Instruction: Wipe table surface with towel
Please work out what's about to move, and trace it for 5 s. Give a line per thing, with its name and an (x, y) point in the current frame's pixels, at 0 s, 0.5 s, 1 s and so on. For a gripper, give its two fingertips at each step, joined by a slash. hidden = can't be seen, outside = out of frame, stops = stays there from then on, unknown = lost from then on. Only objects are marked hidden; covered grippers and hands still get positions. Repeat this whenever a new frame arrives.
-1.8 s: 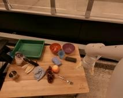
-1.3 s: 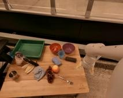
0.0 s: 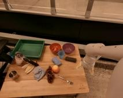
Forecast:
robot's right gripper: (78, 69)/(93, 73) (73, 68)/(87, 72) (57, 67)/(71, 69) (38, 73)/(54, 70) (37, 73)/(53, 71) (37, 71)/(53, 68) (26, 64)/(42, 60) (21, 63)/(36, 58) (22, 65)/(37, 60) (26, 71)/(41, 68) (28, 74)/(42, 71)

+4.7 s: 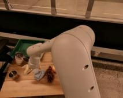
blue-gray towel: (39, 73) (39, 73) (39, 73) (39, 74) (39, 74) (39, 74) (40, 74) (36, 76) (36, 76) (37, 77) (38, 79)
robot's right gripper: (27, 73)/(41, 70) (28, 74)/(42, 71) (31, 73)/(45, 70) (35, 71)/(47, 69) (30, 72)/(43, 68) (31, 74)/(44, 71) (35, 75)/(43, 72) (39, 74)/(40, 73) (39, 74)/(40, 74) (39, 75)/(39, 75) (38, 75)/(39, 75)

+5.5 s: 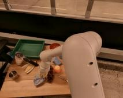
blue-gray towel: (39, 80) (36, 78) (32, 79) (36, 82) (38, 76) (32, 77) (32, 80) (39, 80) (37, 76) (32, 79) (32, 79)
robot's right gripper: (42, 77)/(43, 77) (40, 72)/(41, 72) (36, 75)/(36, 75) (39, 78)/(40, 78) (42, 73)/(43, 73) (36, 72)/(37, 72) (35, 75)/(36, 75) (42, 77)/(43, 77) (41, 72)/(42, 72) (35, 72)/(35, 72) (35, 79)/(36, 79)

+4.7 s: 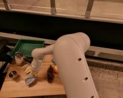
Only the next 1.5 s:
blue-gray towel: (31, 80) (33, 78) (35, 76) (37, 75)
robot's right gripper: (34, 75)/(35, 75) (37, 80)/(38, 80) (44, 74)/(45, 74) (39, 71)/(40, 71)

